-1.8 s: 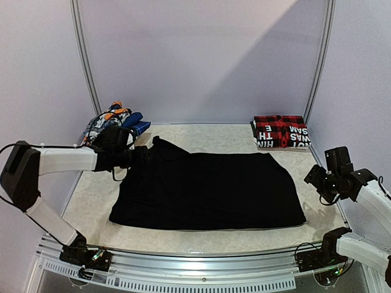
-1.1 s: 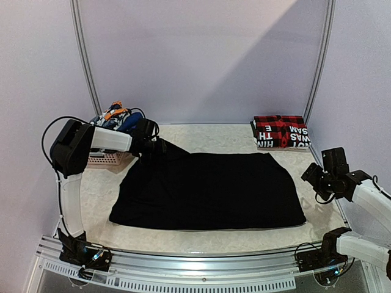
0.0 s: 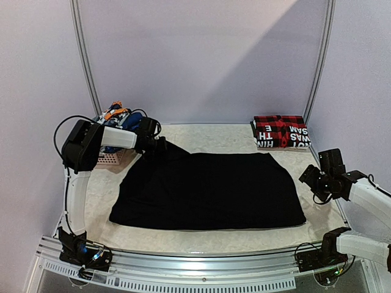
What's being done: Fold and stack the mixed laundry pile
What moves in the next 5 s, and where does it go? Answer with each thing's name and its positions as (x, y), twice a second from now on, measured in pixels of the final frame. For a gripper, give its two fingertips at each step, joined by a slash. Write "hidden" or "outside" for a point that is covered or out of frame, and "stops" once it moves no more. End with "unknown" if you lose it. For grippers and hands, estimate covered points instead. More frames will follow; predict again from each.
robot's left gripper: (164, 149)/(166, 149) (167, 147)/(167, 147) (165, 140)/(165, 140) (164, 146)/(164, 146) (162, 154)/(162, 154) (161, 157)/(161, 157) stops
robot's right gripper: (302, 176)/(316, 189) (301, 177)/(315, 191) (301, 174)/(314, 187) (293, 169)/(308, 181) (281, 166)/(298, 174) (276, 158)/(291, 164) (264, 155)/(275, 157) (262, 160)/(271, 161) (261, 157)/(267, 158) (265, 159)/(266, 159) (268, 160)/(268, 160)

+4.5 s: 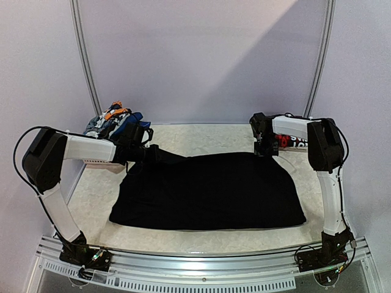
black t-shirt: (204, 191) (206, 191) (208, 191) (209, 192) (209, 192) (209, 192) (210, 193) (210, 194) (210, 195) (210, 198) (209, 199)
robot's left gripper: (161, 158)/(161, 158) (161, 158)/(161, 158) (160, 160)/(160, 160) (159, 159)/(159, 159) (158, 160)/(158, 160) (157, 156)/(157, 156) (154, 157)/(154, 157) (150, 162)/(150, 162) (148, 168)/(148, 168) (149, 174)/(149, 174) (149, 187)/(149, 187)
robot's right gripper: (265, 159)/(266, 159) (268, 160)/(268, 160) (271, 157)/(271, 157) (273, 155)/(274, 155) (275, 155)/(275, 155) (286, 155)/(286, 154) (290, 159)/(291, 159) (294, 160)/(294, 160) (296, 166)/(296, 166) (297, 172)/(297, 172) (298, 180)/(298, 180)

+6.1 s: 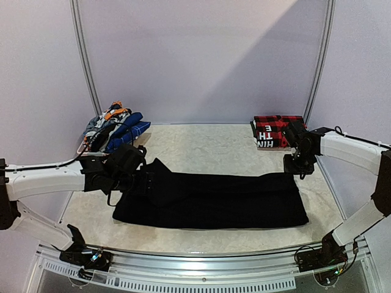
robot's left gripper: (137, 180)/(155, 183) (135, 179)/(149, 180) (135, 182)/(148, 183) (133, 188)/(146, 188) (134, 186)/(147, 186) (137, 187)/(149, 188) (143, 190)/(151, 191) (147, 187)/(147, 187) (141, 185)/(141, 185) (135, 186)/(142, 187) (131, 193)/(142, 193)
robot's right gripper: (287, 172)/(301, 171) (274, 171)/(283, 171) (281, 187)/(287, 187) (289, 186)/(298, 187) (287, 172)/(299, 174) (282, 164)/(295, 167) (280, 165)/(293, 167) (279, 166)/(292, 169) (277, 167)/(290, 169) stops

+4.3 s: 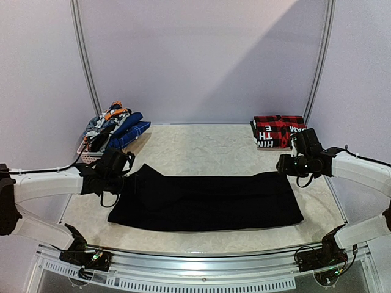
black t-shirt: (202, 201) (201, 201) (201, 201) (200, 202) (197, 203) (197, 203) (197, 203) (197, 203) (197, 202) (201, 197) (203, 190)
robot's left gripper: (138, 186)/(139, 186) (136, 191)/(142, 191) (135, 194)/(136, 194) (130, 191)/(130, 191) (125, 194)/(125, 194) (124, 197)/(124, 197) (131, 203)/(133, 203) (137, 180)/(147, 181) (144, 184)/(151, 184) (150, 176)/(156, 175) (162, 156)/(167, 156)
robot's right gripper: (277, 166)/(290, 168) (276, 168)/(289, 170) (275, 169)/(288, 171) (275, 170)/(288, 172) (274, 171)/(287, 173) (274, 171)/(287, 173) (274, 171)/(287, 173) (268, 166)/(281, 168) (252, 175)/(263, 176) (257, 179)/(269, 179) (254, 189)/(266, 190)

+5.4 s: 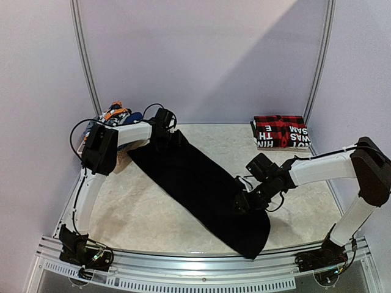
black t-shirt: (202, 188) (198, 194) (199, 195) (199, 195) (201, 196) (207, 198) (211, 194) stops
robot's left gripper: (177, 146)/(181, 145) (179, 147)/(185, 146) (175, 147)/(182, 146) (157, 164)/(166, 163) (153, 169)/(161, 168) (165, 159)/(172, 158) (184, 146)/(189, 145) (174, 149)/(184, 149) (173, 153)/(186, 156) (180, 176)/(193, 185) (188, 211)/(197, 224)
robot's right gripper: (232, 215)/(243, 214) (229, 218)/(243, 214) (229, 175)/(242, 173) (213, 160)/(223, 160) (215, 167)/(220, 167) (222, 168)/(222, 168) (236, 169)/(236, 169) (239, 170)/(239, 170) (239, 165)/(249, 168) (250, 164)/(266, 169) (255, 182)/(272, 186)

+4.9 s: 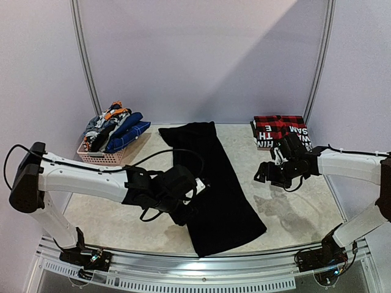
black t-shirt: (211, 193) (211, 193) (211, 193) (211, 193) (211, 193) (210, 193) (210, 193) (209, 194) (210, 196) (209, 195) (206, 186)
robot's left gripper: (186, 203)/(196, 216) (192, 219)/(199, 233) (198, 236)/(202, 249) (200, 250)/(202, 262) (200, 254)/(201, 256) (201, 255)/(201, 255) (201, 255)/(201, 255) (201, 255)/(201, 255) (206, 261)/(206, 261) (206, 255)/(206, 255) (201, 234)/(201, 234)
robot's right gripper: (255, 179)/(271, 183) (256, 191)/(273, 195) (258, 197)/(275, 200) (260, 202)/(277, 205) (260, 206)/(276, 209) (257, 214)/(272, 216) (256, 220)/(266, 221) (258, 228)/(258, 228) (262, 213)/(263, 213) (264, 214)/(264, 214) (256, 192)/(257, 193)

